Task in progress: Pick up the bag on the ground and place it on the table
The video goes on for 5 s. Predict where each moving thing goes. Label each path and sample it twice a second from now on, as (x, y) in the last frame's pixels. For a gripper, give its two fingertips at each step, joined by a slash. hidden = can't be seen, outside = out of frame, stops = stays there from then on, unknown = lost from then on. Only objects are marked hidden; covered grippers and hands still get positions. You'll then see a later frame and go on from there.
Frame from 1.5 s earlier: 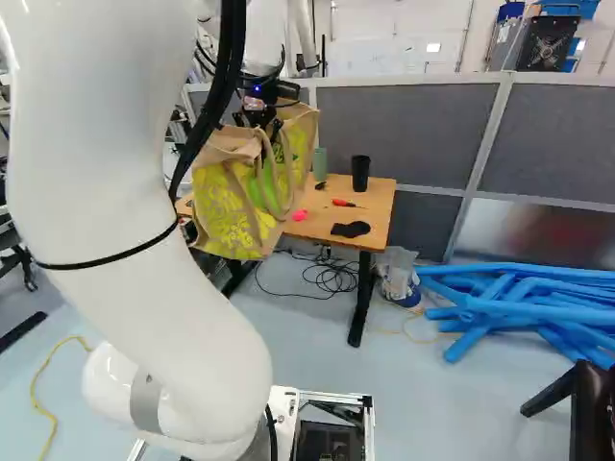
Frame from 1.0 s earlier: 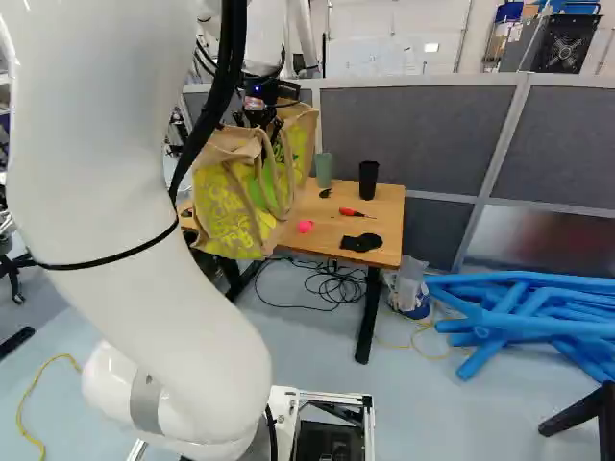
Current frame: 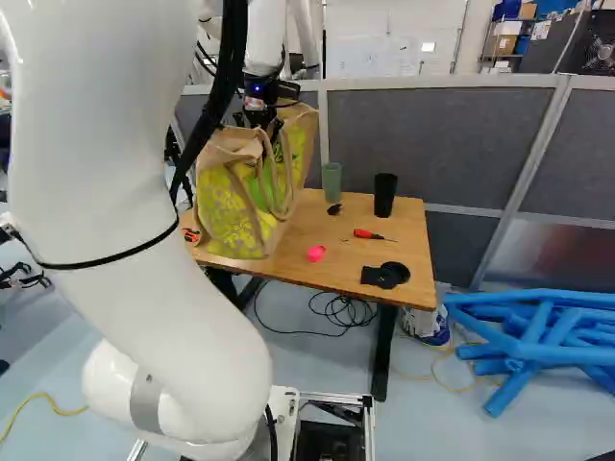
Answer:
yellow-green patterned tote bag: (255, 187) (256, 190) (257, 192) (263, 201) (270, 208) stops
black gripper with orange fingertips: (262, 157)/(268, 157) (264, 160)/(270, 160) (265, 163)/(271, 163) (270, 177)/(276, 177) (275, 190)/(281, 190) (274, 195)/(286, 196) (268, 195)/(290, 198) (259, 189)/(295, 194) (251, 182)/(299, 186) (250, 172)/(297, 177) (247, 162)/(295, 166)

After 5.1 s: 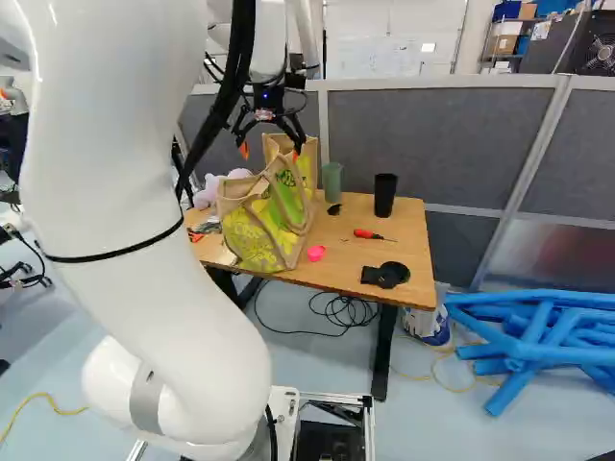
yellow-green patterned tote bag: (270, 210) (270, 210) (270, 210) (270, 210) (272, 206) (277, 196) (283, 187) (287, 179) (291, 172) (294, 167) (294, 166)
black gripper with orange fingertips: (246, 159)/(295, 163) (245, 154)/(294, 158) (243, 148)/(294, 153) stops

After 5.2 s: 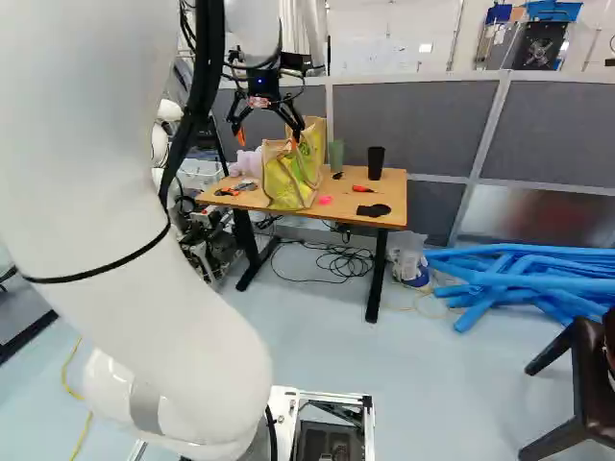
black gripper with orange fingertips: (243, 147)/(294, 151) (247, 153)/(297, 156) (253, 159)/(302, 162) (259, 169)/(307, 171) (263, 179)/(310, 180) (266, 189)/(313, 190) (268, 199)/(315, 199) (265, 210)/(312, 208) (262, 218)/(310, 215) (261, 220)/(309, 217) (260, 222)/(308, 219)

